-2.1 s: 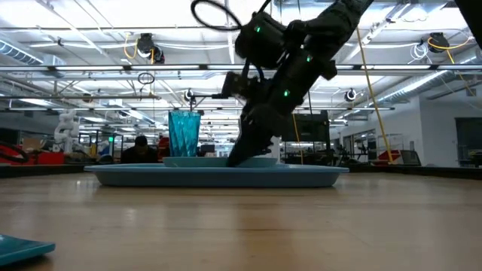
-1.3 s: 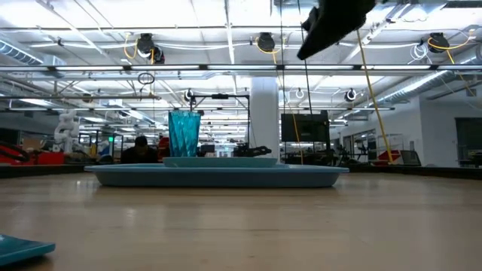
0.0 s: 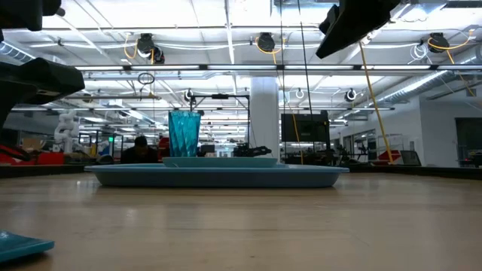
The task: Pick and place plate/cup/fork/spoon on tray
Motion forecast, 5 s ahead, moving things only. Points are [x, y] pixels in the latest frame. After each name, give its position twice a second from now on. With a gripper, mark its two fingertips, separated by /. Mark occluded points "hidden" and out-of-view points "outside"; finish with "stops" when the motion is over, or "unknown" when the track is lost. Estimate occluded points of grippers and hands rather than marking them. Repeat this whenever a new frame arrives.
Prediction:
teal plastic spoon: [20, 246] [69, 224] [151, 90] [221, 71] [250, 124] [247, 166] [235, 168] stops
robot's left gripper: outside outside [136, 89]/[135, 89] [224, 71]/[224, 71] [251, 128]/[251, 128] [244, 174]/[244, 174] [239, 177]/[239, 178] [240, 154]/[240, 155] [239, 51]/[239, 49] [240, 56]/[241, 55] [242, 59]/[242, 58]
robot's right gripper: [326, 53]/[326, 53] [323, 50]/[323, 50] [323, 50]/[323, 50] [328, 22]/[328, 22] outside outside outside outside [341, 10]/[341, 10] [361, 41]/[361, 41] [351, 54]/[351, 54]

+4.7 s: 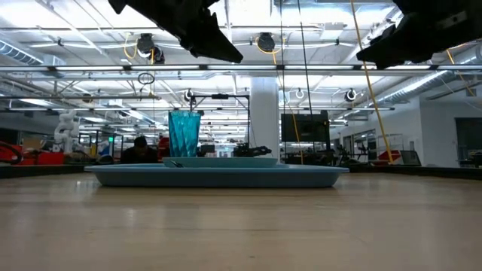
robot's left gripper: [241, 59]/[242, 58] [239, 62]/[239, 61] [239, 63]/[239, 62] [222, 75]/[222, 74] [201, 56]/[201, 54] [201, 47]/[201, 45] [201, 46]/[200, 44] [201, 43]/[200, 41] [199, 48]/[198, 46] [174, 95]/[172, 94] [150, 93]/[149, 91]
robot's right gripper: [363, 49]/[363, 49] [345, 64]/[345, 64] [357, 76]/[357, 76] [373, 77]/[373, 77] [394, 63]/[394, 63] [398, 58]/[398, 58] [410, 44]/[410, 44] [412, 43]/[412, 43] [403, 59]/[403, 59] stops

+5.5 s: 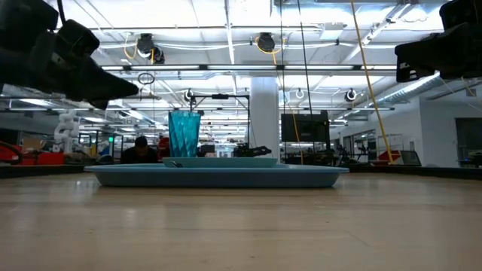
robot's left gripper: [139, 91]/[137, 90] [130, 70]/[128, 68] [122, 76]/[120, 74] [118, 66]/[116, 64] [120, 69]/[118, 67] [120, 66]/[118, 65] stops

